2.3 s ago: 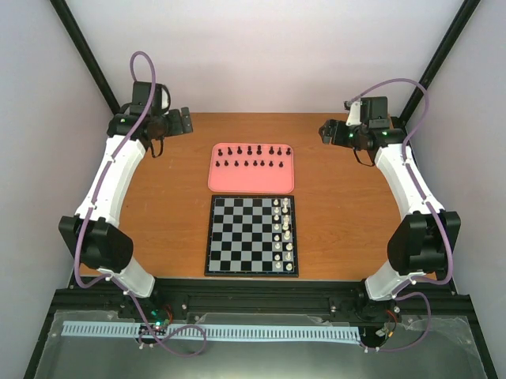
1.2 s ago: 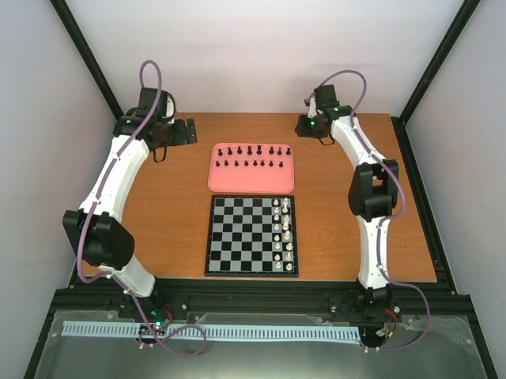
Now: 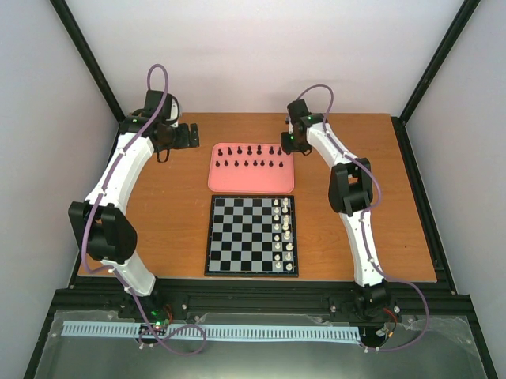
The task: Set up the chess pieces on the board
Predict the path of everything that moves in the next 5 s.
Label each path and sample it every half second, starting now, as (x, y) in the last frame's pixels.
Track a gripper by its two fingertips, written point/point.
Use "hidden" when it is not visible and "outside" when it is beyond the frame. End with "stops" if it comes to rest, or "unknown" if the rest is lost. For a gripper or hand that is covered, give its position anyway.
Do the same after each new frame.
robot's left gripper: (170, 143)/(198, 139) (171, 144)/(199, 140) (172, 145)/(200, 141) (173, 146)/(201, 142) (173, 146)/(201, 143) (173, 146)/(201, 143) (163, 163)/(191, 158) (147, 183)/(174, 172) stops
robot's right gripper: (283, 150)/(293, 150) (283, 150)/(293, 150) (283, 148)/(292, 147) (284, 150)/(290, 150) (285, 150)/(289, 150) (289, 132)/(293, 132) (250, 174)/(254, 172) (223, 195)/(226, 193) (215, 198)/(219, 196) stops

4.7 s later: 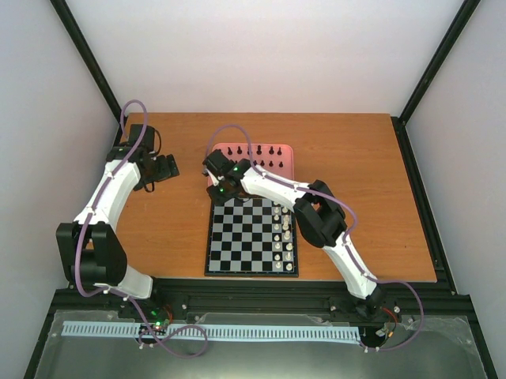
robot's right gripper: (216, 198)/(219, 196) (217, 199)/(220, 197) (215, 201)/(220, 198) (213, 203)/(222, 197) (212, 196)/(226, 186) (253, 129)/(271, 127) (271, 142)/(285, 142) (276, 144)/(288, 144) (277, 148)/(285, 148) (280, 148)/(283, 148) (281, 135)/(284, 135)

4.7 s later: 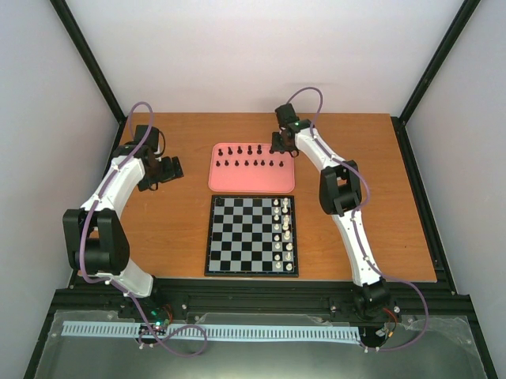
black chess knight: (281, 150) hidden hidden hidden hidden hidden hidden hidden hidden hidden (218, 208)
robot's right gripper: (280, 147)/(283, 147) (275, 129)/(278, 129) (226, 194)/(228, 193) (212, 199)/(215, 197) (210, 205)/(212, 203) (212, 208)/(213, 206) (211, 209)/(213, 207) (212, 207)/(214, 205) (212, 211)/(218, 204) (211, 210)/(218, 202) (219, 173)/(231, 165)

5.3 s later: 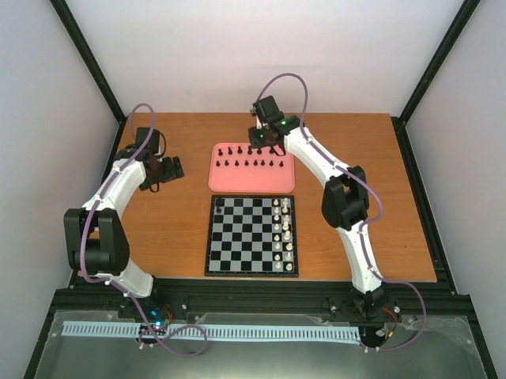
robot's right gripper: (250, 140)/(263, 138) (265, 143)/(278, 142) (268, 150)/(280, 149) (268, 147)/(277, 147) (268, 146)/(275, 146) (270, 148)/(275, 148) (272, 148)/(275, 148) (241, 170)/(244, 168) (218, 211)/(221, 209) (215, 218)/(218, 216) (212, 218)/(214, 215)

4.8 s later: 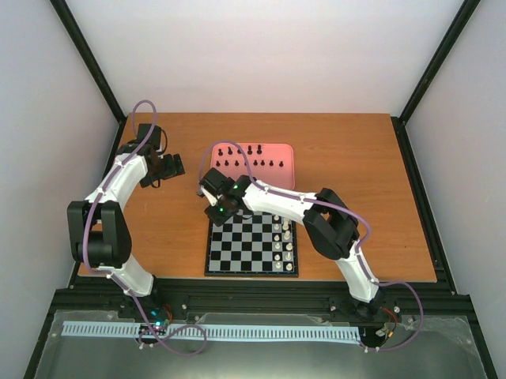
robot's right gripper: (213, 218)/(216, 216) (209, 216)/(212, 213) (213, 218)/(216, 216) (213, 218)/(218, 214) (212, 217)/(219, 211) (207, 196)/(223, 184) (223, 142)/(251, 132) (254, 136)/(277, 134) (251, 144)/(269, 143) stops

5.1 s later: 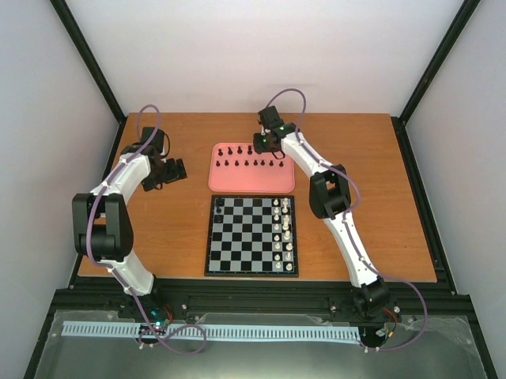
tall black chess piece: (259, 149) (259, 149) hidden hidden hidden hidden hidden hidden hidden hidden (217, 226)
robot's right gripper: (255, 147)/(266, 147) (258, 148)/(262, 148) (261, 142)/(265, 141) (226, 193)/(230, 191) (212, 216)/(215, 213) (211, 224)/(214, 222) (211, 226)/(214, 224) (211, 227)/(214, 224) (210, 229)/(217, 223) (211, 229)/(218, 222) (204, 194)/(218, 183)

